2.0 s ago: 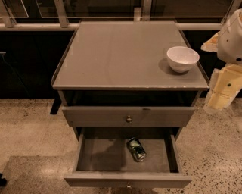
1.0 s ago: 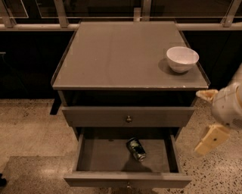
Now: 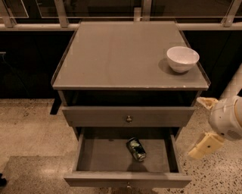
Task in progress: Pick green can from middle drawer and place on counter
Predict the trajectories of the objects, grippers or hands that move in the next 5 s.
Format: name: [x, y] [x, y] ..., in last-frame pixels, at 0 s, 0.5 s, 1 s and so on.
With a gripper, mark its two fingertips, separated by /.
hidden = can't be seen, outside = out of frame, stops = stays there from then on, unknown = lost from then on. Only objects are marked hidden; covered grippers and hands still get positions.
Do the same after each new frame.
robot gripper: [190, 156]/[197, 99] [177, 163]/[193, 114] [164, 170]/[189, 128] [160, 166]/[186, 129] [161, 168]/[188, 131] [155, 172]/[183, 139] [146, 172]/[171, 143] [145, 172]/[170, 143] [142, 171]/[166, 144] [138, 171]/[162, 145] [135, 170]/[157, 145]

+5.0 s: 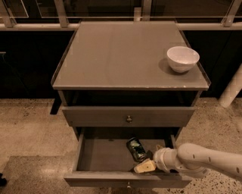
green can: [137, 149] [137, 149] [137, 149] [137, 149] [137, 149] [137, 148] [136, 148] [136, 149] [139, 149] [143, 147] [144, 145]
robot gripper: [135, 170]/[157, 145] [131, 167]/[152, 144] [127, 162]/[147, 141] [125, 164]/[145, 143] [127, 161]/[144, 144] [130, 157]/[142, 145] [131, 155]/[141, 145] [131, 156]/[142, 146] [133, 156]/[145, 146] [137, 155]/[150, 143] [138, 153]/[150, 142]

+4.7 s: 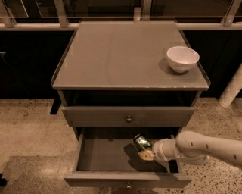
green can: [145, 145] [144, 145] [142, 143] [140, 138] [138, 134] [139, 126] [137, 126] [132, 119] [126, 110] [124, 105] [123, 106]
robot gripper: [139, 153]/[151, 141] [138, 153]/[150, 142] [136, 151]/[149, 139] [135, 148]/[147, 135] [133, 145]/[146, 130] [134, 138]/[148, 122] [132, 138]/[146, 121] [128, 132]/[141, 114] [123, 125]/[135, 105] [121, 121]/[133, 100] [120, 122]/[132, 101]

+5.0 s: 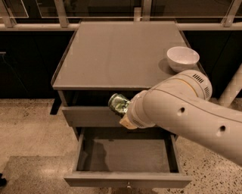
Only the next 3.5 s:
green can: [123, 106] [121, 92] [121, 76] [120, 65] [116, 58] [115, 59] [114, 60] [114, 63]
robot gripper: [120, 122]/[132, 101] [120, 107]/[131, 87] [121, 90]/[130, 70] [120, 79]/[129, 59] [116, 72]/[124, 51] [114, 72]/[123, 51] [114, 74]/[123, 52] [113, 77]/[122, 53]

